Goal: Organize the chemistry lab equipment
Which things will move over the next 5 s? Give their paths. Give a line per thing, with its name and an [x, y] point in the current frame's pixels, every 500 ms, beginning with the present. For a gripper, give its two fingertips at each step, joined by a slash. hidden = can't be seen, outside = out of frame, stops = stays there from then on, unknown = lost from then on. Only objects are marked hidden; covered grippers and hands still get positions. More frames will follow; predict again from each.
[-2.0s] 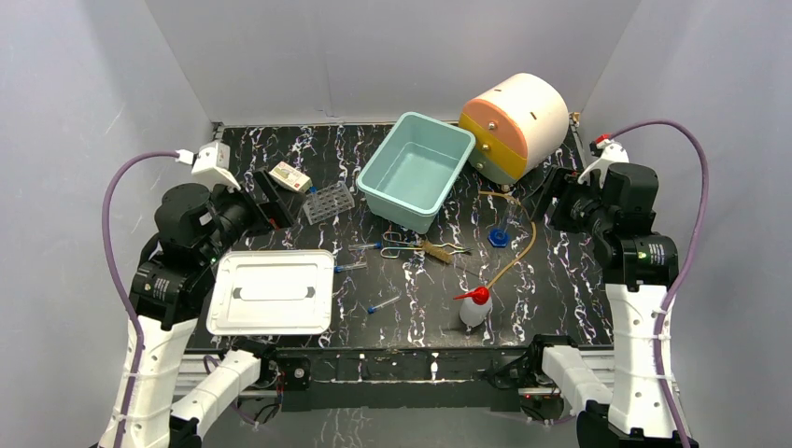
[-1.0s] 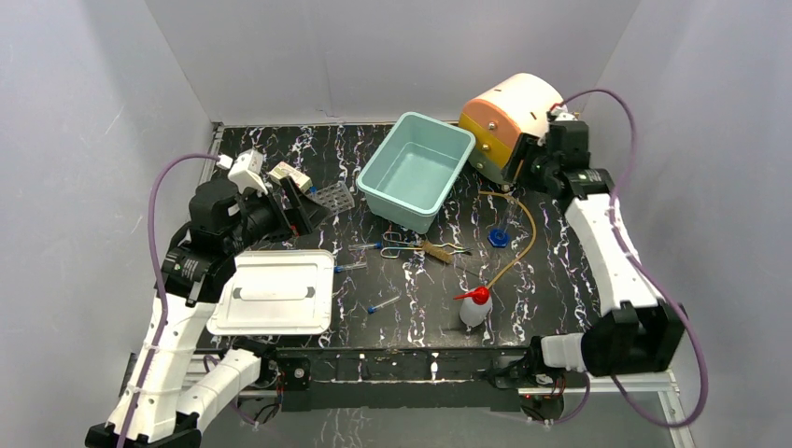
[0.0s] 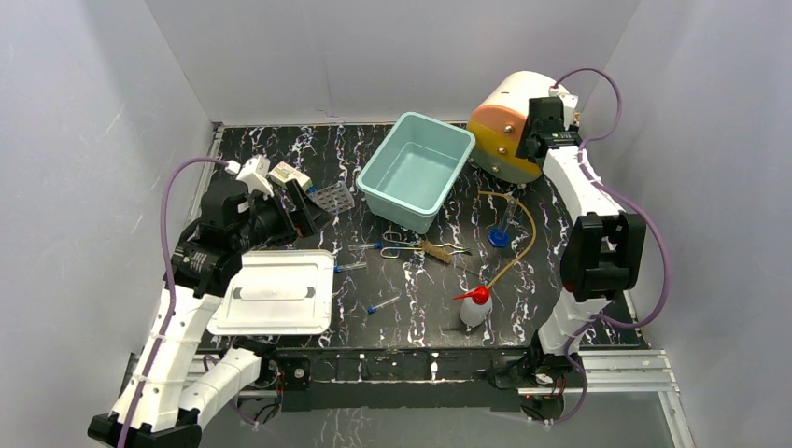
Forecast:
graduated cylinder with blue base: [505, 220] [505, 220] [505, 220] [505, 220] [505, 220] [503, 219] [499, 217] [470, 198] [429, 222] [413, 237] [409, 230]
robot's left gripper: [301, 225]/[332, 214] [301, 228]/[332, 217] [304, 229]/[334, 217] [319, 232]/[346, 223] [323, 233]/[350, 224] [326, 232]/[352, 221] [328, 232]/[353, 220] [345, 215]/[367, 207] [386, 209]/[412, 208] [413, 232]/[421, 234] [412, 240]/[418, 244]
robot's right gripper: [533, 154]/[557, 161] [538, 151]/[564, 158] [532, 155]/[563, 161] [511, 223]/[538, 229] [503, 216]/[526, 221] [509, 206]/[522, 208] [506, 199]/[513, 199] [482, 180]/[488, 181] [448, 203]/[453, 205] [433, 210]/[437, 212] [429, 209]/[433, 211]

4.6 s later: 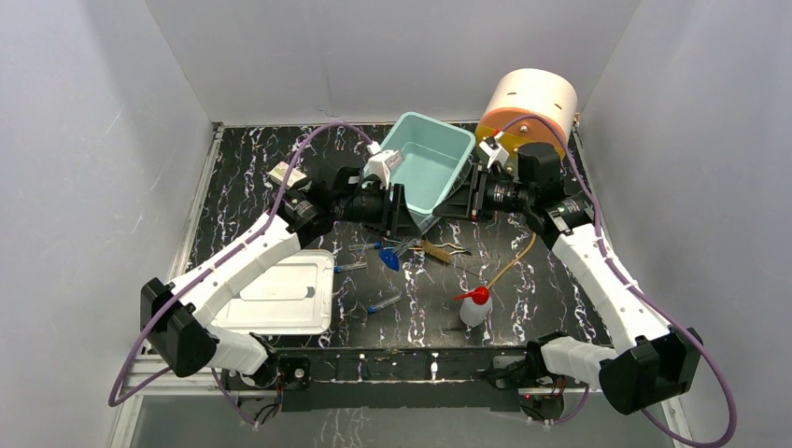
graduated cylinder with blue base: [412, 239] [409, 229] [406, 219] [403, 189] [400, 180] [397, 171] [396, 180] stops
robot's left gripper: [413, 231]/[422, 234] [412, 240]/[418, 244] [408, 222]/[412, 224] [397, 179]/[401, 180] [407, 164]/[411, 165] [402, 167]/[407, 169] [397, 183]/[401, 185] [392, 182]/[401, 186] [397, 159]/[418, 166] [367, 140]/[402, 145] [335, 154]/[370, 152]
robot's right gripper: [433, 210]/[437, 212] [429, 209]/[433, 211] [428, 193]/[441, 197] [446, 174]/[463, 181] [454, 179]/[473, 186] [457, 188]/[477, 193] [454, 191]/[475, 196] [457, 191]/[477, 196] [457, 198]/[478, 203] [482, 209]/[510, 217] [532, 239]/[544, 248]

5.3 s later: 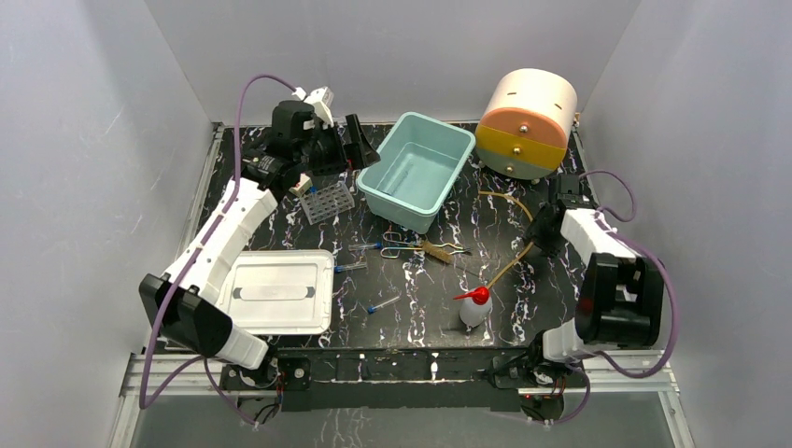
amber rubber tubing: [515, 233] [514, 230] [513, 228] [512, 208] [498, 180] [476, 165] [448, 152] [424, 133] [418, 148] [412, 149] [404, 143]
robot's left gripper: [346, 163]/[379, 156] [349, 168]/[380, 159] [358, 173]/[388, 163] [364, 171]/[393, 159] [369, 162]/[396, 149] [352, 161]/[381, 142] [328, 154]/[355, 131] [323, 152]/[349, 129] [332, 151]/[358, 130] [328, 153]/[355, 133] [324, 159]/[352, 139]
robot's right gripper: [528, 244]/[542, 253] [526, 241]/[538, 249] [534, 242]/[534, 242] [533, 193]/[533, 193] [527, 162]/[527, 162] [504, 137]/[504, 137] [461, 117]/[461, 117] [444, 120]/[444, 120] [427, 130]/[427, 130] [417, 115]/[417, 115] [425, 147]/[425, 147]

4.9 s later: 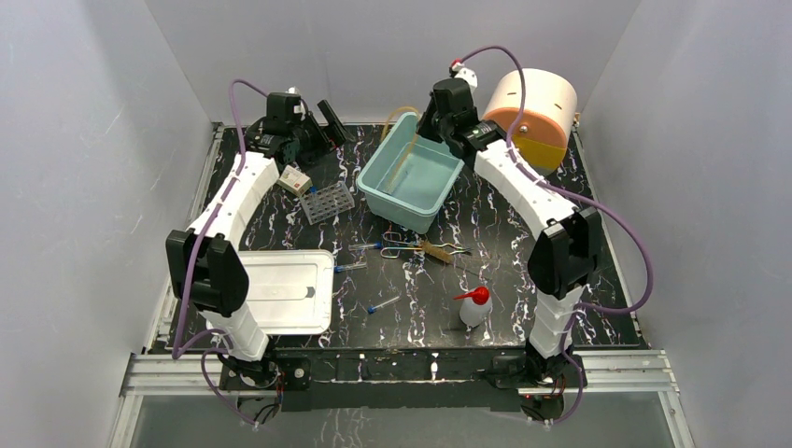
amber rubber tubing: [402, 141] [409, 151] [412, 154] [411, 160] [409, 162] [407, 164] [409, 167] [414, 170] stops
robot's left gripper: [325, 158]/[352, 138] [325, 159]/[353, 139] [351, 132]/[372, 114] [357, 130]/[379, 113] [348, 146]/[373, 131] [338, 153]/[366, 139] [336, 150]/[364, 136] [335, 151]/[364, 138] [337, 154]/[365, 140] [340, 162]/[367, 149] [346, 171]/[374, 161]
robot's right gripper: [420, 125]/[420, 125] [429, 146]/[429, 146] [437, 137]/[437, 137] [431, 150]/[431, 150] [427, 150]/[427, 150] [425, 148]/[425, 148] [423, 146]/[435, 148] [434, 132]/[458, 134] [449, 207]/[481, 205] [461, 269]/[494, 274] [467, 294]/[502, 305]

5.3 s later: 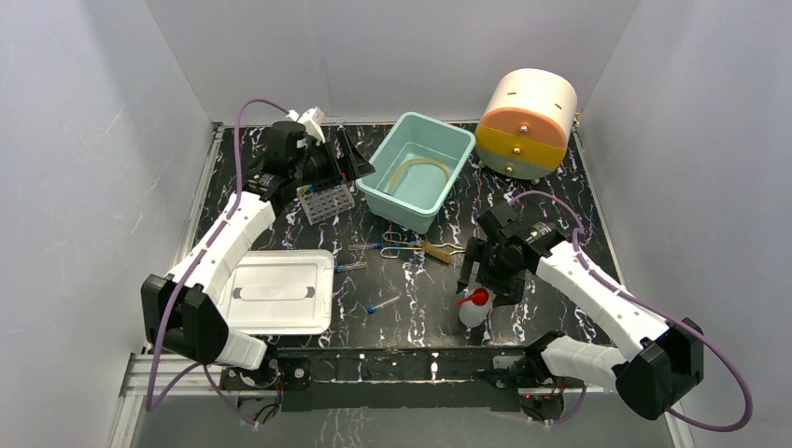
wash bottle with red nozzle: [475, 308] [472, 308] [466, 299] [439, 255] [408, 210] [405, 204] [404, 199] [403, 192] [402, 182] [403, 176] [404, 156]
robot's left gripper: [345, 178]/[373, 168] [346, 198]/[375, 191] [352, 225]/[380, 223] [369, 226]/[389, 239] [393, 191]/[403, 219] [400, 199]/[402, 219] [399, 197]/[401, 216] [393, 183]/[400, 201] [393, 177]/[401, 194] [390, 173]/[400, 188] [376, 158]/[401, 178]
robot's right gripper: [459, 291]/[493, 303] [461, 297]/[492, 308] [459, 295]/[483, 300] [430, 246]/[452, 247] [399, 206]/[417, 206] [396, 202]/[412, 206] [395, 199]/[411, 204] [389, 187]/[411, 195] [388, 172]/[408, 180] [389, 172]/[408, 179] [396, 145]/[416, 150]

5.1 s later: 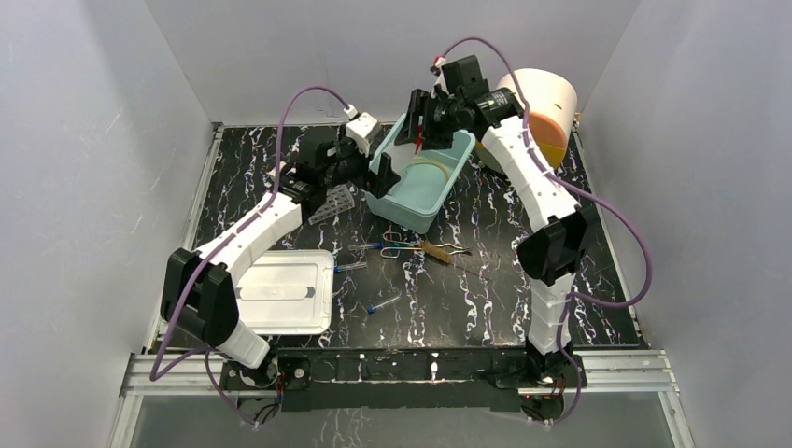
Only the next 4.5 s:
wash bottle with red nozzle: [405, 152] [424, 154] [428, 162] stops
robot's left gripper: [374, 157]/[400, 177] [348, 163]/[381, 167] [348, 174]/[381, 175] [347, 178]/[380, 179] [347, 176]/[380, 178] [349, 176]/[382, 177] [335, 189]/[366, 179] [319, 195]/[349, 181] [323, 179]/[353, 163] [318, 165]/[349, 149]
robot's right gripper: [398, 142]/[418, 146] [426, 140]/[448, 140] [424, 155]/[445, 152] [419, 158]/[438, 155] [417, 162]/[439, 158] [411, 151]/[439, 146] [436, 146]/[466, 146] [454, 233]/[481, 232] [452, 255]/[471, 253] [455, 262]/[467, 261]

